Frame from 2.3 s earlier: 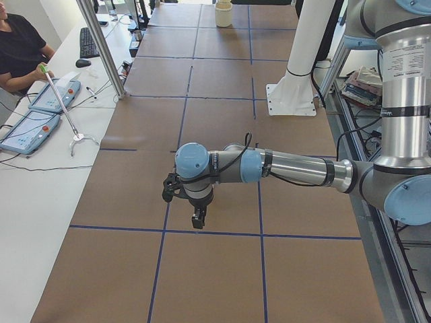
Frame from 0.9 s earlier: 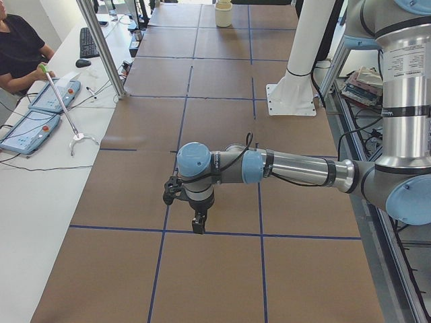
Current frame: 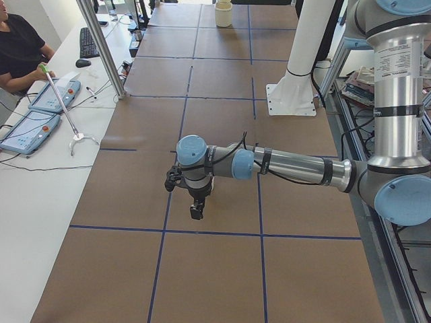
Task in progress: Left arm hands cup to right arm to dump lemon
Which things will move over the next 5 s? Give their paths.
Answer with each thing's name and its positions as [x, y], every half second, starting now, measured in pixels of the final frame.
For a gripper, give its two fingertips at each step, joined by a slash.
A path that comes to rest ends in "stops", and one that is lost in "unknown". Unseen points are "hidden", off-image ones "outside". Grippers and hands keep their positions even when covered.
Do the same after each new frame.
white mug: [206, 182] [206, 182] [206, 182] [205, 179] [201, 171] [197, 164] [195, 144] [193, 111] [195, 92] [199, 78] [204, 68]
robot's left gripper: [201, 216]/[207, 195] [201, 203]/[204, 183] [200, 194]/[203, 175] [202, 196]/[205, 178] [203, 192]/[204, 181] [200, 177]/[200, 176] [190, 147]/[190, 146] [196, 113]/[195, 112] [199, 87]/[199, 86] [200, 73]/[200, 72] [211, 67]/[211, 67]
robot's right gripper: [234, 5]/outside [234, 5]/[232, 0] [234, 5]/[232, 0] [233, 5]/[231, 0] [233, 5]/[231, 1] [232, 8]/[229, 4] [223, 16]/[219, 13] [215, 30]/[211, 26] [216, 45]/[211, 41] [226, 57]/[219, 50] [225, 63]/[218, 54]

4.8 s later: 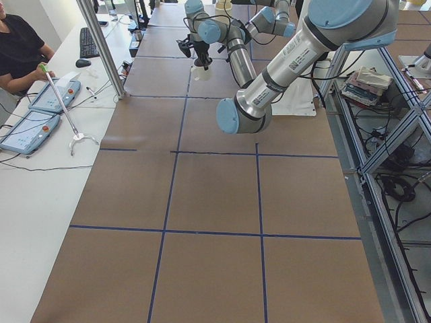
white mug: [201, 70] [208, 66] [214, 62] [214, 61] [215, 60] [215, 57] [216, 53] hidden hidden hidden hidden
robot's left gripper: [207, 70]/[206, 70] [216, 64]/[215, 63] [218, 61]/[218, 61] [219, 60]/[219, 60] [221, 59]/[221, 58] [223, 59]/[221, 57] [227, 57]/[220, 47] [228, 59]/[220, 48] [228, 63]/[220, 52] stops
robot's right gripper: [226, 61]/[219, 53] [224, 65]/[217, 55] [223, 66]/[216, 56] [222, 65]/[216, 55] [221, 65]/[215, 56] [221, 66]/[215, 56] [221, 64]/[215, 55] [221, 49]/[217, 41] [222, 36]/[218, 31] [224, 26]/[221, 23] [227, 19]/[224, 18]

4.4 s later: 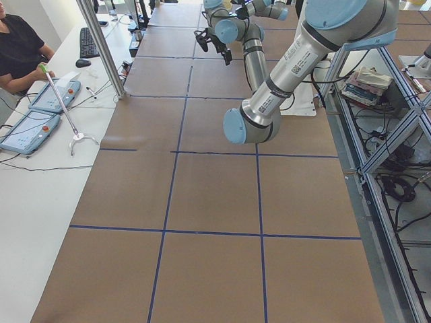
robot's right gripper: [223, 29]/[220, 25] [226, 21]/[223, 20] [231, 11]/[228, 12] [232, 3]/[231, 9] outside/[231, 8] outside/[231, 6] outside/[231, 3] outside/[231, 2] stops

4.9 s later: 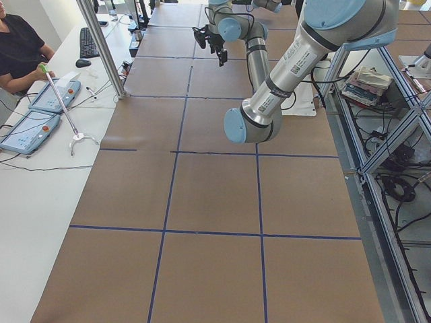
white mug: hidden hidden hidden hidden hidden [195, 27] [190, 40] [189, 53] [190, 64] [190, 67] [189, 69]
robot's left gripper: [221, 66]/[213, 54] [220, 66]/[212, 54] [220, 67]/[212, 55] [220, 68]/[212, 56] [220, 70]/[212, 58] [220, 71]/[212, 59] [216, 74]/[209, 62] [208, 76]/[201, 65] [202, 71]/[194, 61] [197, 64]/[190, 53] [195, 67]/[190, 57]
robot's right gripper: outside outside outside/[228, 1] outside/[221, 10] [211, 2]/[212, 14] [199, 25]/[199, 30] [191, 44]/[191, 42] [193, 62]/[193, 57] [193, 71]/[193, 63] [191, 77]/[191, 68] [191, 77]/[191, 68]

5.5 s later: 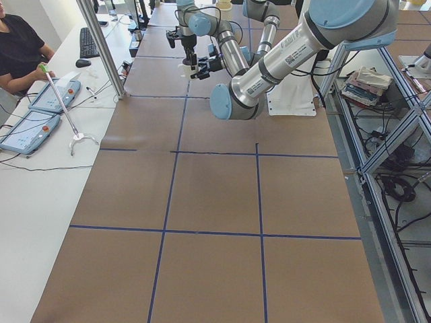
white mug: [189, 69] [189, 68] [189, 68] [189, 68] [189, 67] [187, 64] [193, 86] [201, 117] [208, 146] [209, 167] [208, 180]
robot's left gripper: [194, 70]/[190, 61] [193, 72]/[189, 64] [193, 71]/[191, 66] [192, 69]/[192, 68] [192, 68]/[192, 67] [190, 63]/[190, 62] [192, 79]/[192, 78] [201, 111]/[201, 111] [210, 149]/[210, 148] [211, 178]/[211, 177] [207, 185]/[207, 184]
robot's right gripper: [191, 76]/[191, 67] [191, 76]/[191, 67] [191, 75]/[191, 67] [191, 75]/[191, 66] [193, 79]/[193, 69] [195, 83]/[195, 72] [198, 80]/[197, 69] [204, 70]/[201, 60] [205, 51]/[202, 43] [205, 34]/[202, 27] [205, 28]/[202, 22]

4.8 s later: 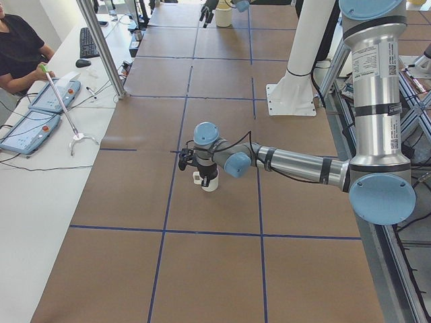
robot's left gripper: [208, 183]/[208, 182] [206, 186]/[206, 185] [205, 185]/[205, 184] [204, 186]/[205, 184] [200, 184]/[203, 168] [194, 184]/[199, 165] [200, 201]/[206, 180] [208, 216]/[212, 193] [211, 225]/[215, 202] [212, 231]/[215, 207] [211, 231]/[214, 207]
robot's right gripper: [205, 29]/[202, 23] [205, 27]/[202, 21] [205, 25]/[202, 20] [205, 25]/[202, 19] [208, 21]/[205, 16] [218, 15]/[216, 10] [225, 7]/[222, 2] [230, 4]/outside stops

